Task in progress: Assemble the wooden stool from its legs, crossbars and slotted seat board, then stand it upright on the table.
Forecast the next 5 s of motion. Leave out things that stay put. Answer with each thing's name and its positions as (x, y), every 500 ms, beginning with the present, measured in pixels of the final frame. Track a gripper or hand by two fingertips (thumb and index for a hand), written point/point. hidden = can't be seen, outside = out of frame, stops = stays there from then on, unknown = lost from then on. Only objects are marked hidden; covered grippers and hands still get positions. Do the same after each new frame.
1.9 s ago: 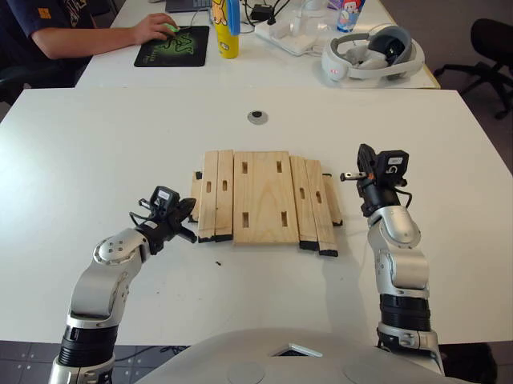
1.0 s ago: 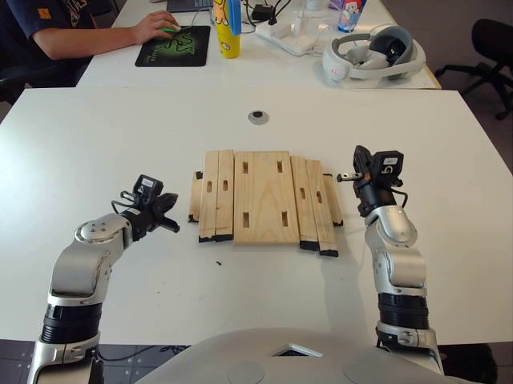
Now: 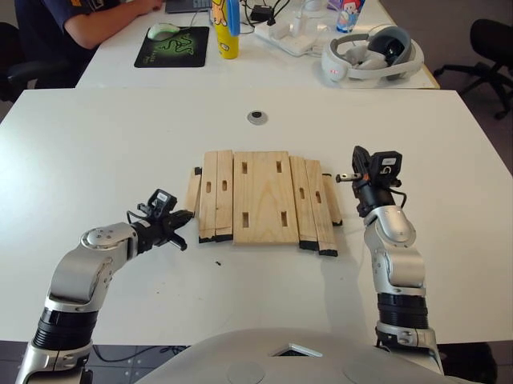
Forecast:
short wooden crossbar: (192, 193) (188, 187) (187, 184) (187, 183) (186, 182) (219, 117) (263, 122) (263, 126) (265, 129) (267, 130) (269, 128)
left gripper: (189, 211)/(194, 214) (177, 189)/(185, 193) (170, 190)/(185, 194) (170, 196)/(186, 200) (172, 196)/(184, 199) (199, 140)/(212, 146) (236, 144)/(249, 155) (237, 145)/(249, 157) (238, 147)/(250, 159) (237, 146)/(251, 161) (233, 144)/(252, 165)
right gripper: (356, 146)/(361, 147) (352, 146)/(357, 147) (350, 146)/(355, 146) (350, 145)/(355, 146) (350, 145)/(355, 146) (296, 124)/(299, 132) (281, 89)/(292, 88) (283, 94)/(292, 93) (284, 97)/(293, 97) (285, 98)/(295, 98) (289, 97)/(299, 96)

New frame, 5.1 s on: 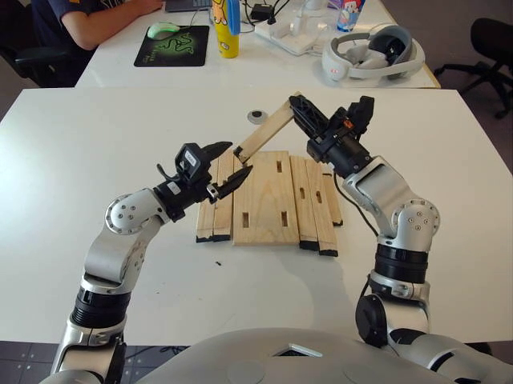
short wooden crossbar: (269, 128) (311, 137) (332, 149) (327, 163) (327, 169) (324, 170) (322, 174) (319, 175) (316, 176) stops
left gripper: (232, 143)/(252, 166) (188, 147)/(201, 155) (162, 152)/(169, 152) (162, 156)/(167, 155) (161, 154)/(167, 153) (163, 153)/(169, 152) (164, 151)/(170, 150) (166, 148)/(172, 148) (168, 145)/(174, 145) stops
right gripper: (289, 97)/(300, 96) (324, 108)/(335, 107) (341, 124)/(352, 123) (335, 140)/(345, 139) (336, 147)/(346, 147) (332, 148)/(343, 148) (330, 153)/(340, 153) (324, 156)/(334, 157) (318, 159)/(328, 160) (313, 162)/(323, 163) (314, 163)/(324, 164)
human hand on the left: (156, 8)/(163, 3) (156, 8)/(163, 3) (156, 8)/(163, 3) (156, 8)/(163, 3) (156, 8)/(163, 3) (157, 8)/(164, 3) (158, 8)/(165, 3) (159, 9)/(166, 4) (159, 9)/(166, 4) (160, 12)/(168, 7) (163, 22)/(172, 17)

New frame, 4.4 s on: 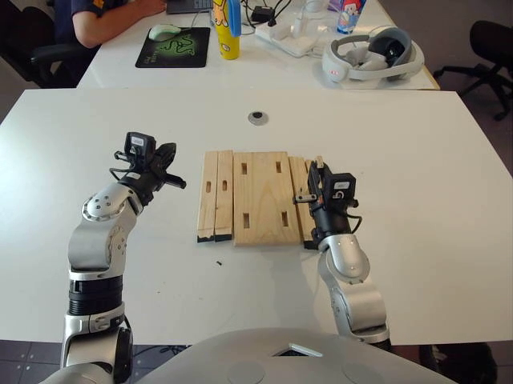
short wooden crossbar: (313, 177) (314, 176) (315, 176) (316, 174) (316, 169) (316, 165) (309, 165) stops
slotted wooden leg: (305, 202) (305, 201) (306, 200) (306, 198) (305, 193) stops
right gripper: (313, 162)/(323, 162) (313, 163)/(324, 164) (314, 164)/(325, 165) (314, 164)/(325, 164) (313, 178)/(325, 175) (321, 157)/(335, 159) (333, 107)/(338, 108) (324, 104)/(328, 104) (314, 100)/(319, 101) (322, 72)/(329, 73) (310, 145)/(322, 142)
human hand on the left: (159, 10)/(167, 5) (163, 20)/(171, 15) (166, 31)/(175, 26) (167, 40)/(178, 37) (164, 38)/(174, 34) (164, 37)/(174, 33) (166, 37)/(176, 32) (118, 43)/(123, 43) (70, 49)/(71, 54) (37, 55)/(35, 64) (22, 62)/(22, 71)

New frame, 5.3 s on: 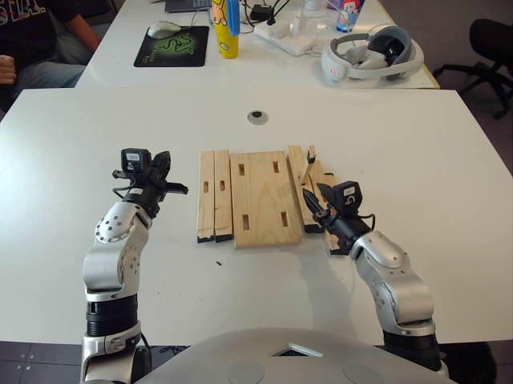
short wooden crossbar: (309, 165) (309, 165) (309, 165) (308, 165) (308, 165) (307, 164) (307, 161) (315, 133) (301, 108) (288, 83) (273, 86)
short wooden crossbar: (336, 198) (336, 198) (336, 198) (336, 198) (336, 198) (339, 198) (343, 196) stops
slotted wooden leg: (206, 196) (206, 196) (206, 196) (206, 196) (206, 196) (205, 196) (202, 197) (193, 199) stops
slotted wooden leg: (223, 195) (223, 195) (223, 195) (223, 195) (222, 195) (222, 195) (219, 196) (210, 198) stops
slotted wooden seat board: (263, 199) (263, 199) (263, 199) (263, 199) (262, 199) (261, 200) (259, 201) (253, 205) stops
slotted wooden leg: (305, 189) (305, 189) (305, 189) (304, 189) (304, 189) (303, 188) (303, 185) (304, 155) (278, 129) (252, 103) (233, 105)
slotted wooden leg: (326, 207) (326, 207) (326, 207) (327, 207) (327, 207) (330, 206) (334, 204) (337, 202) stops
left gripper: (163, 152)/(169, 151) (161, 155)/(168, 154) (160, 158)/(166, 156) (159, 159)/(165, 158) (159, 159)/(165, 158) (159, 159)/(165, 158) (159, 159)/(165, 158) (161, 158)/(167, 156) (183, 138)/(192, 135) (205, 118)/(217, 113) (202, 98)/(216, 92)
right gripper: (303, 189)/(317, 183) (302, 200)/(320, 194) (301, 212)/(322, 204) (300, 219)/(323, 211) (299, 221)/(322, 212) (299, 222)/(321, 214) (301, 221)/(322, 214) (310, 195)/(330, 192) (301, 179)/(320, 168) (292, 163)/(310, 144) (281, 166)/(299, 144)
human hand on the left: (13, 66)/(14, 75) (51, 47)/(54, 50) (90, 29)/(95, 25) (115, 20)/(121, 12) (119, 24)/(124, 18) (118, 22)/(124, 15) (109, 23)/(117, 17) (91, 52)/(98, 49) (88, 37)/(96, 39) (86, 22)/(94, 30) (97, 26)/(105, 29)
human hand on the right: outside outside outside (101, 28)/(107, 32) outside outside (104, 24)/(107, 29) outside outside (86, 11)/(94, 23) (99, 20)/(105, 26)

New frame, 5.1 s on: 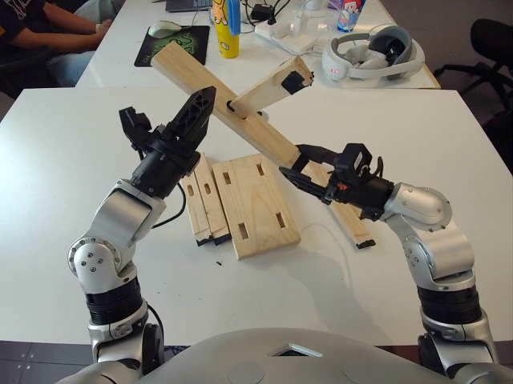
short wooden crossbar: (270, 88) (263, 92) (256, 94) (247, 101) (239, 136) (238, 157) (240, 169) (242, 160) (244, 149) (243, 135) (236, 120)
slotted wooden leg: (193, 199) (193, 199) (193, 199) (193, 199) (193, 199) (193, 199) (193, 199) (183, 201) (176, 201) (175, 201) hidden
slotted wooden leg: (210, 198) (210, 198) (210, 198) (210, 198) (210, 198) (210, 198) (210, 198) (200, 199) (194, 199) stops
slotted wooden seat board: (253, 205) (253, 205) (253, 205) (253, 205) (253, 205) (253, 205) (253, 205) (241, 198) (234, 192) stops
slotted wooden leg: (229, 106) (224, 111) (220, 115) (218, 122) (204, 146) (202, 165) (208, 181) (210, 163) (211, 149) (208, 129) (200, 112)
left gripper: (200, 94)/(215, 87) (198, 97)/(210, 89) (196, 99)/(206, 90) (194, 106)/(203, 98) (188, 127)/(198, 122) (190, 144)/(200, 142) (196, 158)/(205, 158) (203, 139)/(212, 138) (204, 125)/(217, 124) (198, 106)/(214, 104) (189, 89)/(205, 86)
right gripper: (279, 167)/(297, 146) (275, 170)/(293, 148) (272, 172)/(288, 150) (273, 174)/(288, 149) (289, 178)/(307, 159) (295, 180)/(314, 163) (293, 180)/(312, 164) (273, 206)/(288, 187) (265, 205)/(279, 187) (264, 199)/(279, 182) (263, 197)/(278, 180)

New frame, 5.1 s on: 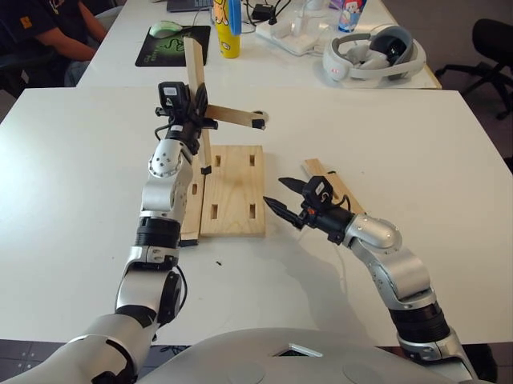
short wooden crossbar: (235, 117) (238, 110) (237, 122) (235, 123) (233, 110) (224, 107) (221, 109) (255, 104) (274, 102) (268, 112) (242, 132)
slotted wooden leg: (199, 109) (204, 104) (202, 113) (200, 115) (197, 105) (190, 104) (186, 105) (214, 89) (231, 84) (224, 94) (196, 116)
left gripper: (188, 86)/(203, 82) (193, 81)/(208, 78) (191, 90)/(207, 87) (189, 91)/(204, 89) (186, 82)/(200, 79) (177, 81)/(191, 78) (173, 82)/(188, 78) (197, 68)/(219, 61) (211, 64)/(234, 58) (202, 78)/(226, 73) (175, 101)/(198, 96)
right gripper: (263, 197)/(278, 179) (260, 200)/(274, 182) (263, 205)/(277, 187) (263, 208)/(277, 190) (261, 209)/(274, 190) (260, 211)/(273, 192) (254, 208)/(266, 190) (225, 182)/(231, 169) (226, 161)/(232, 156) (235, 151)/(240, 148) (275, 143)/(280, 141)
human hand on the left: outside outside outside outside outside outside outside outside outside (63, 59)/(69, 70) (46, 60)/(52, 69)

